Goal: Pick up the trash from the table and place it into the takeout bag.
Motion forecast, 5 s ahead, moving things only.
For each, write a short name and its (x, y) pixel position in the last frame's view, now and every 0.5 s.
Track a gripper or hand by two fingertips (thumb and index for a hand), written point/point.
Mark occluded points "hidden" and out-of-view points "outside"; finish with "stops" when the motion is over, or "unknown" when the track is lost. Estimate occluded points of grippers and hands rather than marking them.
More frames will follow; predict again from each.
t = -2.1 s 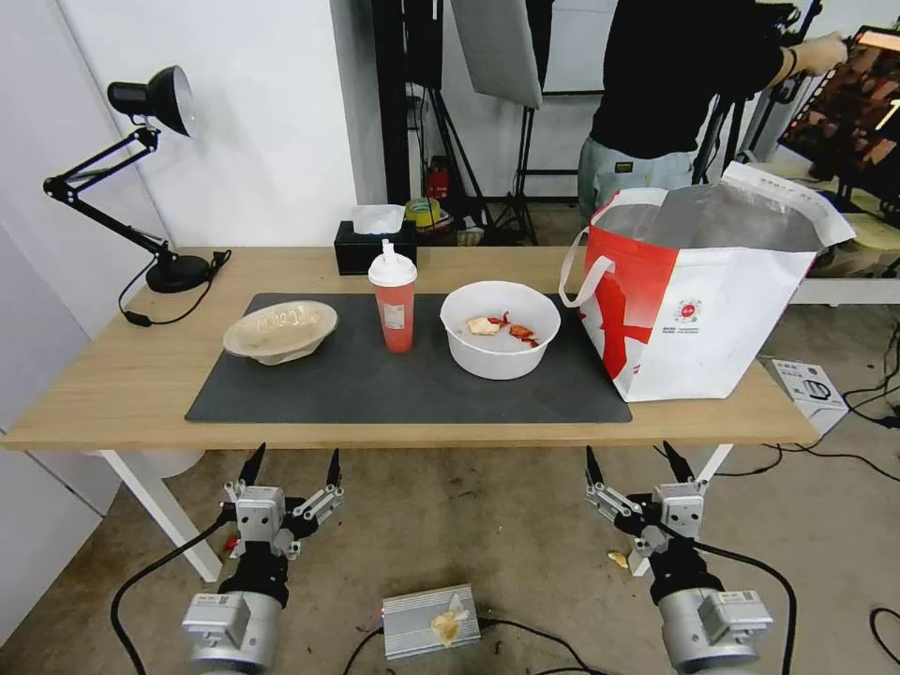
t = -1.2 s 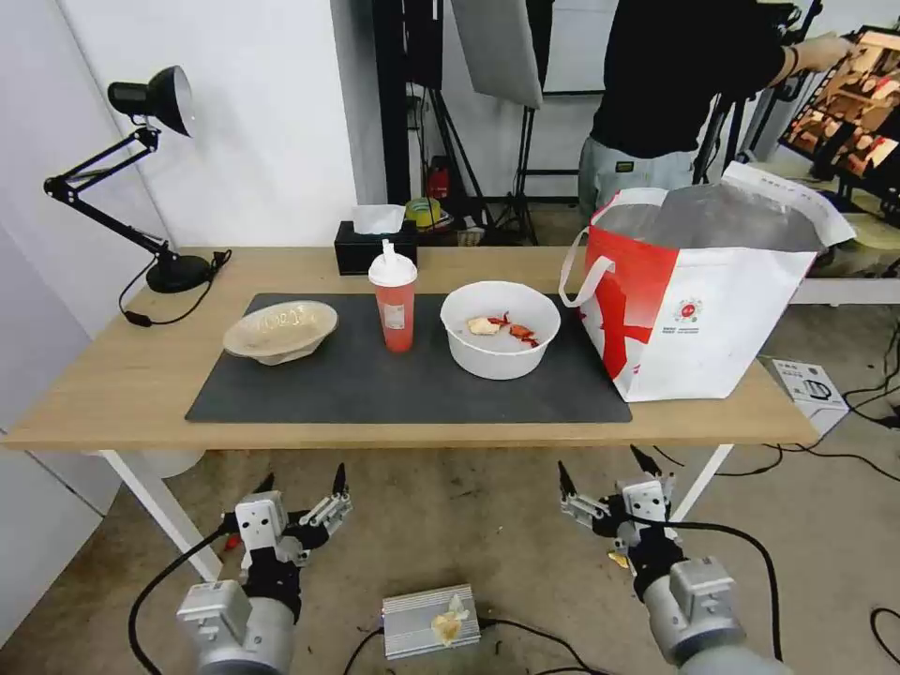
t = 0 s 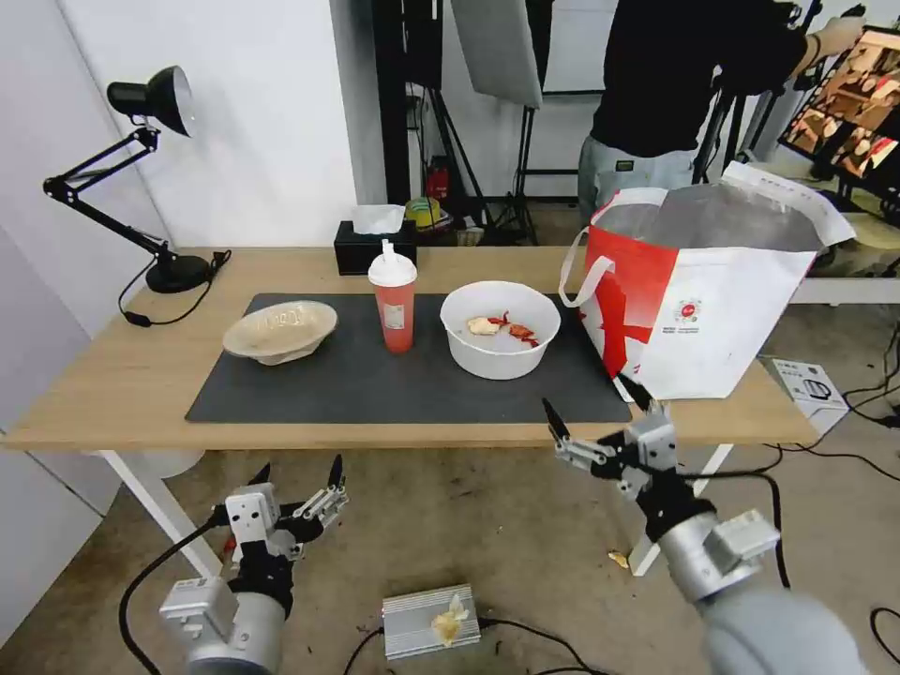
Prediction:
human hand on the right: (854, 42)/(863, 25) (870, 21)/(883, 4) outside outside outside outside outside outside outside outside outside
robot's right gripper: (618, 371)/(545, 399) (585, 270)/(523, 316) (547, 263)/(505, 317) (506, 270)/(485, 325) (501, 271)/(489, 325) (499, 300)/(492, 353) (497, 324)/(493, 378) (499, 328)/(495, 379) (498, 329)/(492, 377) (500, 334)/(495, 381) (499, 347)/(496, 371)

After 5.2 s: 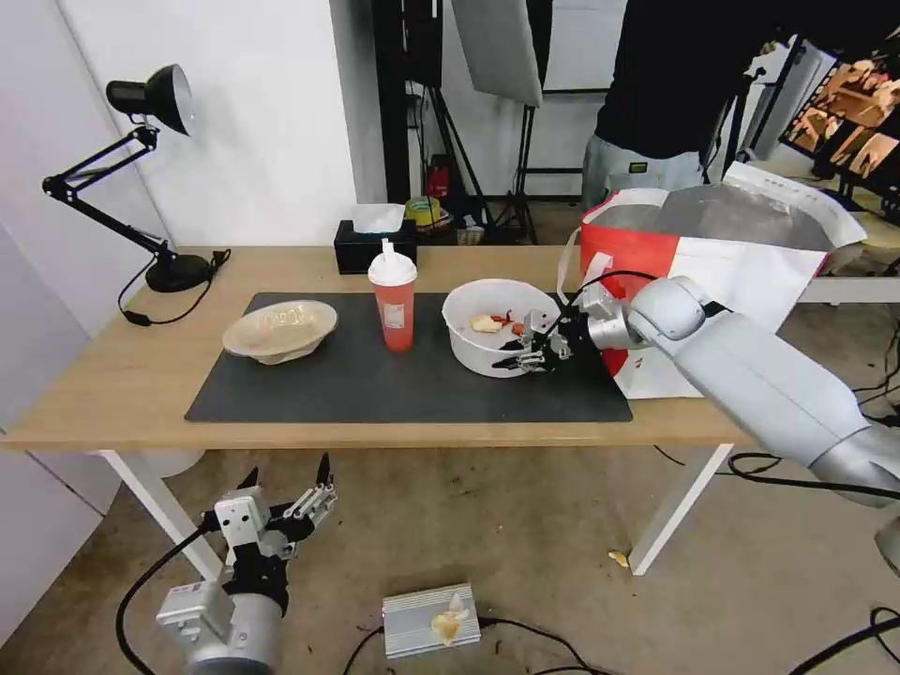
white plastic bowl with food scraps: (502, 328) (508, 322) (508, 321) (510, 287) (511, 252) (513, 215) (533, 199) (553, 183) (571, 161) (590, 140) (609, 118)
robot's left gripper: (254, 475)/(327, 458) (254, 472)/(327, 456) (253, 472)/(326, 455) (254, 471)/(327, 454) (252, 471)/(326, 454) (252, 470)/(326, 453) (250, 470)/(324, 451) (248, 460)/(324, 449) (260, 457)/(334, 451) (269, 460)/(341, 454) (268, 460)/(341, 453)
robot's right gripper: (498, 352)/(496, 366) (496, 363)/(496, 363) (487, 353)/(487, 353) (494, 322)/(494, 322) (502, 296)/(502, 297) (498, 246)/(498, 246) (492, 217)/(492, 218) (541, 216)/(541, 216) (585, 207)/(585, 207) (593, 163)/(593, 164) (591, 148)/(591, 148)

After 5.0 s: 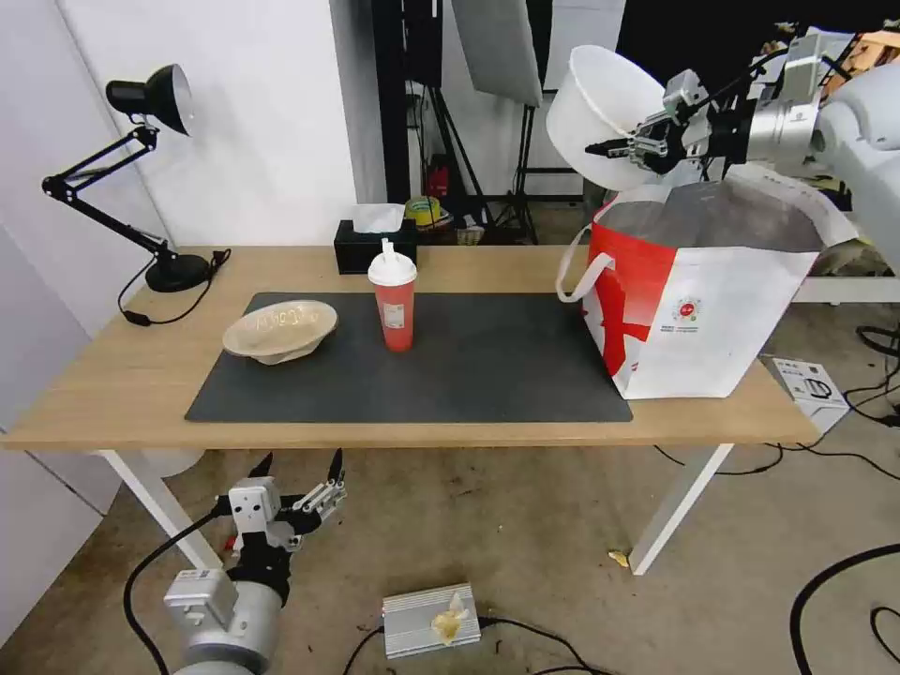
white plastic bowl with food scraps: (609, 118) (638, 139) (662, 166) (662, 209) (654, 222) hidden hidden hidden hidden hidden hidden
robot's left gripper: (268, 460)/(341, 453) (267, 458)/(340, 452) (267, 458)/(340, 452) (268, 459)/(340, 453) (269, 458)/(341, 452) (267, 458)/(340, 451) (266, 458)/(340, 452) (265, 457)/(339, 451) (262, 458)/(336, 451) (252, 458)/(328, 449) (248, 459)/(324, 449)
robot's right gripper: (591, 148)/(591, 148) (617, 171)/(617, 171) (646, 194)/(646, 194) (640, 237)/(640, 238) (638, 234)/(634, 240) (650, 207)/(634, 236) (668, 197)/(642, 242) (688, 133)/(644, 176) (697, 118)/(624, 146) (678, 199)/(596, 204) (644, 332)/(564, 338)

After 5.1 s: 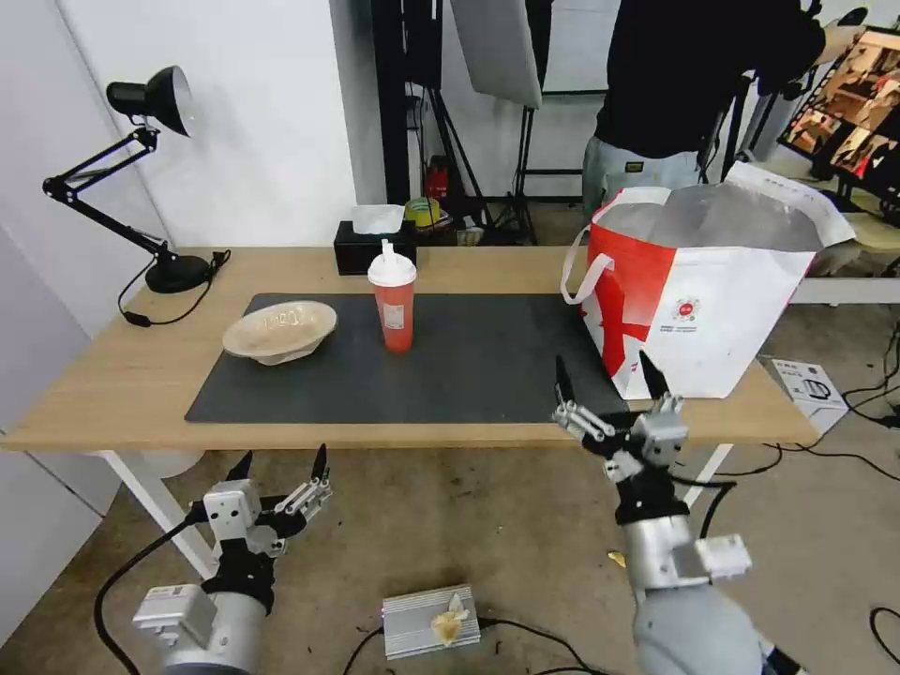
human hand on the right: (849, 46)/(863, 29) (841, 53)/(854, 41) (840, 54)/(853, 43) (840, 55)/(852, 45) (841, 48)/(852, 34) outside outside outside outside outside outside
robot's left gripper: (248, 458)/(324, 449) (250, 458)/(327, 449) (250, 458)/(326, 449) (246, 457)/(324, 448) (250, 460)/(326, 449) (252, 463)/(328, 452) (255, 466)/(329, 455) (257, 469)/(330, 458) (255, 472)/(328, 462) (255, 477)/(328, 467) (254, 483)/(328, 473)
robot's right gripper: (641, 352)/(560, 359) (650, 422)/(569, 422) (658, 441)/(576, 440) (655, 443)/(572, 444) (593, 396)/(520, 415) (525, 333)/(464, 372) (474, 329)/(420, 364) (444, 308)/(388, 340) (439, 310)/(382, 335) (439, 302)/(382, 320) (435, 287)/(378, 298)

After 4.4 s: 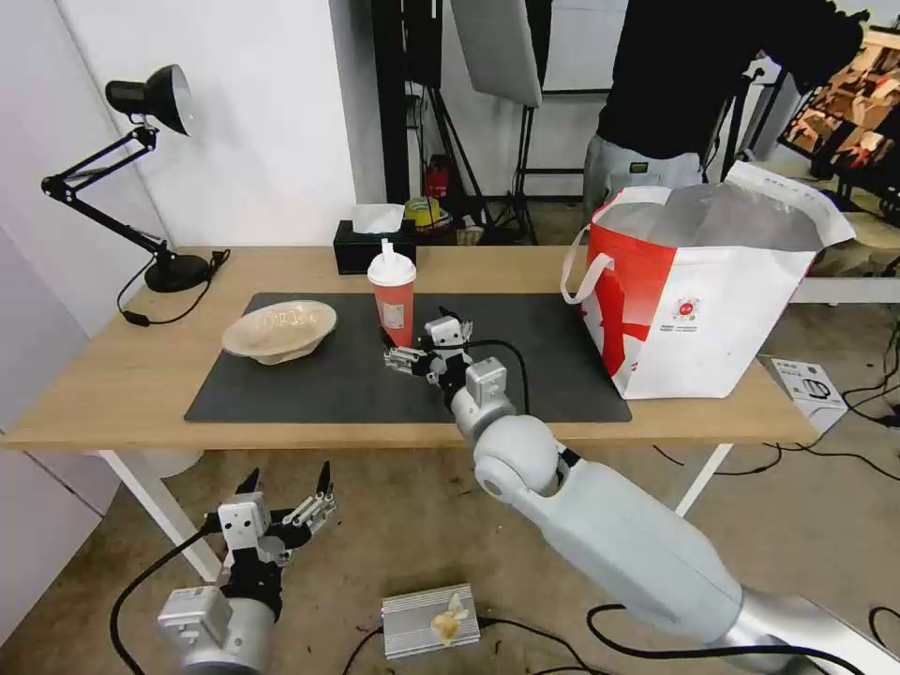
red cup with white lid: (394, 299) (394, 299) (394, 299) (394, 299) (394, 299) (404, 290) (421, 274) (438, 258) (489, 218) (549, 172) (609, 132)
human hand on the right: outside outside (865, 38)/(875, 22) (867, 38)/(877, 23) (870, 39)/(880, 25) (875, 37)/(885, 22) (880, 33)/(891, 16) (885, 29)/(896, 10) outside outside outside
robot's right gripper: (440, 308)/(382, 327) (438, 292)/(380, 304) (422, 285)/(365, 294) (409, 288)/(354, 297) (422, 285)/(369, 293) (418, 282)/(372, 289) (402, 292)/(383, 295) (424, 260)/(422, 260) (475, 206)/(473, 206) (536, 148)/(534, 148) (605, 122)/(604, 122)

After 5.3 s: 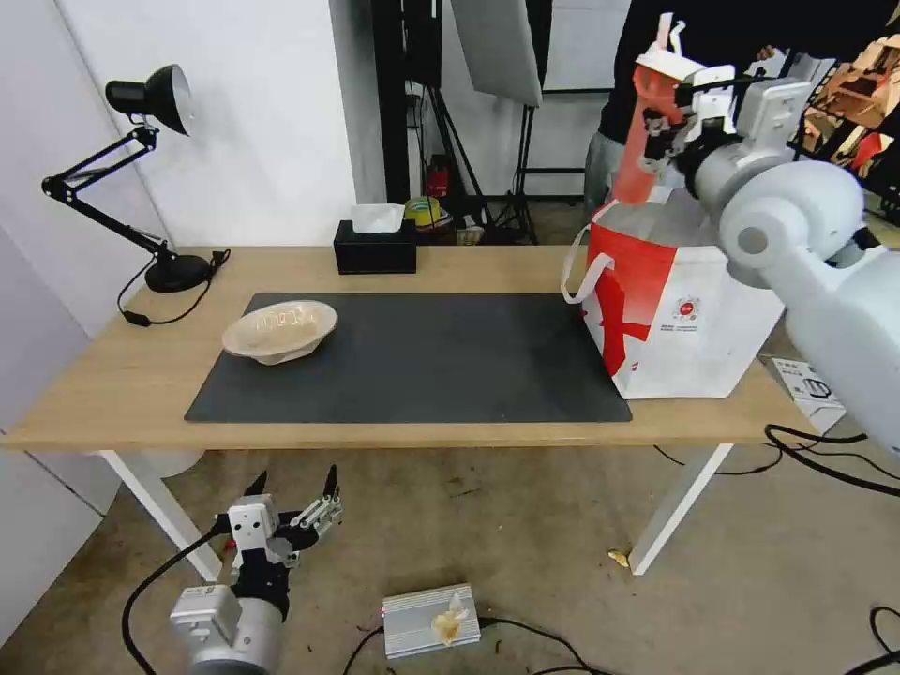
red cup with white lid: (652, 121) (703, 148) (731, 187) (733, 203) (730, 209) (736, 211) (745, 214) (752, 217) hidden hidden hidden
robot's right gripper: (653, 109)/(651, 109) (706, 135)/(705, 135) (730, 177)/(728, 178) (723, 185)/(722, 186) (714, 199)/(712, 200) (745, 190)/(716, 218) (770, 176)/(715, 231) (762, 169)/(713, 229) stops

